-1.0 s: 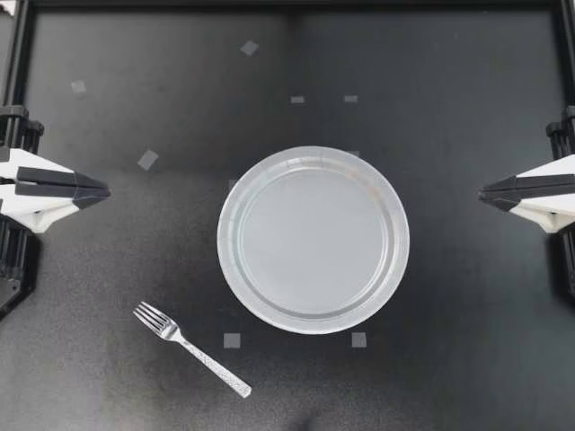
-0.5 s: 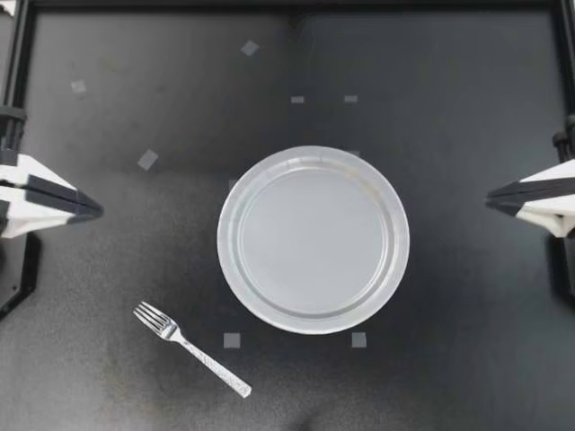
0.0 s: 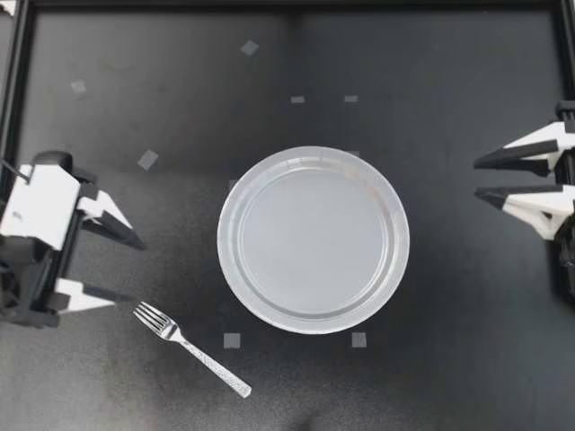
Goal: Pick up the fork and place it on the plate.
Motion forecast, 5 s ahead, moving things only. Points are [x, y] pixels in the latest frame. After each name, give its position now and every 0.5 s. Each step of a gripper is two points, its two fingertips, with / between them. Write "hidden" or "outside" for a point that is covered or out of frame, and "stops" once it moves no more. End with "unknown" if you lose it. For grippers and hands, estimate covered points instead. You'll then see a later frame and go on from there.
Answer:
silver fork: [190, 348] [190, 348] [190, 348] [191, 347] [198, 347] [254, 306] [244, 172] [298, 175] [320, 189] [323, 193] [323, 196]
robot's left gripper: [143, 238]/[126, 311] [199, 317]/[178, 368] [197, 324]/[178, 371] [194, 325]/[177, 366] [189, 336]/[181, 354] [235, 332]/[233, 340] [225, 143]/[224, 141] [304, 192]/[303, 190] [315, 202]/[315, 200] [318, 206]/[318, 204] [319, 209]/[319, 207]
robot's right gripper: [483, 201]/[482, 151] [467, 207]/[467, 158] [469, 209]/[469, 160] [470, 208]/[470, 160] [471, 208]/[471, 159] [469, 211]/[469, 156] [458, 128]/[478, 85] [390, 130]/[401, 105] [364, 133]/[370, 108] [358, 132]/[364, 109] [356, 128]/[357, 123]

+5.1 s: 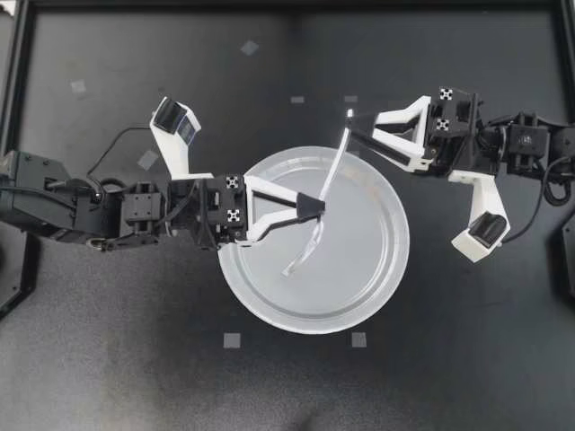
silver fork: [323, 197] [322, 197] [361, 185] [409, 214] [423, 213] stops
robot's left gripper: [319, 209]/[319, 207] [317, 201]/[318, 202] [234, 153]/[238, 224] [238, 172]/[238, 246] [249, 179]/[249, 252] [249, 179]/[249, 252] [249, 180]/[249, 253] [249, 171]/[247, 254] [262, 174]/[260, 257] [264, 169]/[264, 252] [266, 169]/[265, 252]
robot's right gripper: [356, 128]/[357, 123] [356, 128]/[357, 124] [427, 176]/[425, 167] [477, 203]/[476, 195] [489, 209]/[487, 201] [490, 213]/[489, 204] [490, 225]/[486, 190] [412, 160]/[418, 117] [438, 172]/[447, 131] [437, 177]/[445, 134] [443, 176]/[451, 134]

